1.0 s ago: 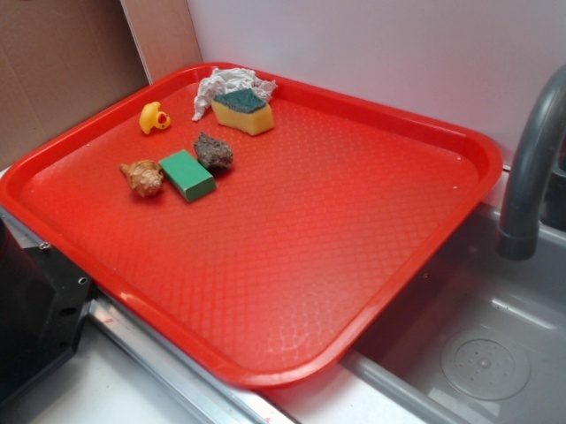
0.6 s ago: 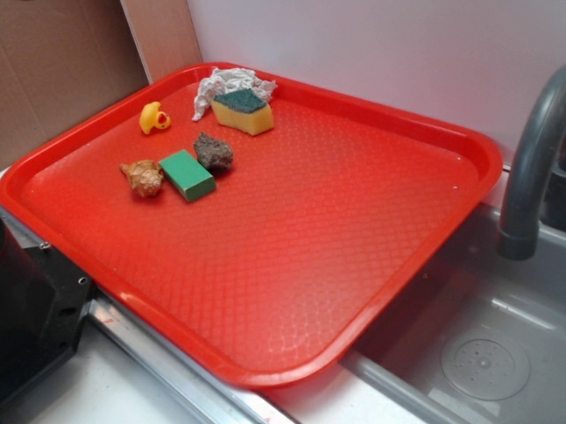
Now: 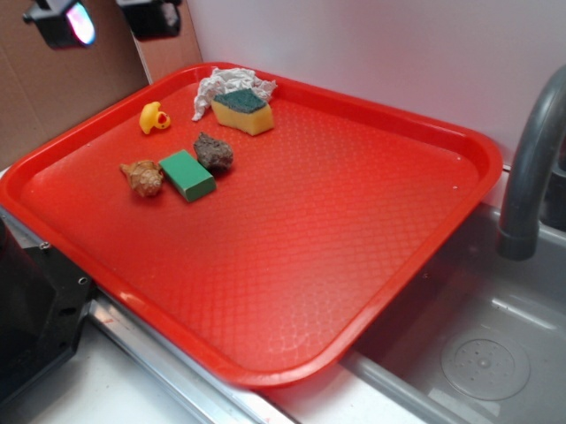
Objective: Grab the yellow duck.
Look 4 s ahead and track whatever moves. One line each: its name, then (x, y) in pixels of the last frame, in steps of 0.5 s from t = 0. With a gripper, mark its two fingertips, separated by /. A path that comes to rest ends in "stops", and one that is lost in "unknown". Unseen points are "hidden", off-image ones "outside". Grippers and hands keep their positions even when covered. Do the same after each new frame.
yellow rubber duck: (154, 117) (154, 117) (154, 117) (154, 117) (154, 117) (149, 120) (144, 123) (146, 79) (152, 2)
robot's right gripper: (95, 47)/(163, 39) (98, 65)/(169, 53) (100, 75)/(167, 60) (116, 118)/(174, 97) (134, 121)/(190, 106) (132, 122)/(187, 108) (141, 130)/(179, 121) (142, 80)/(179, 70) (161, 13)/(201, 5)

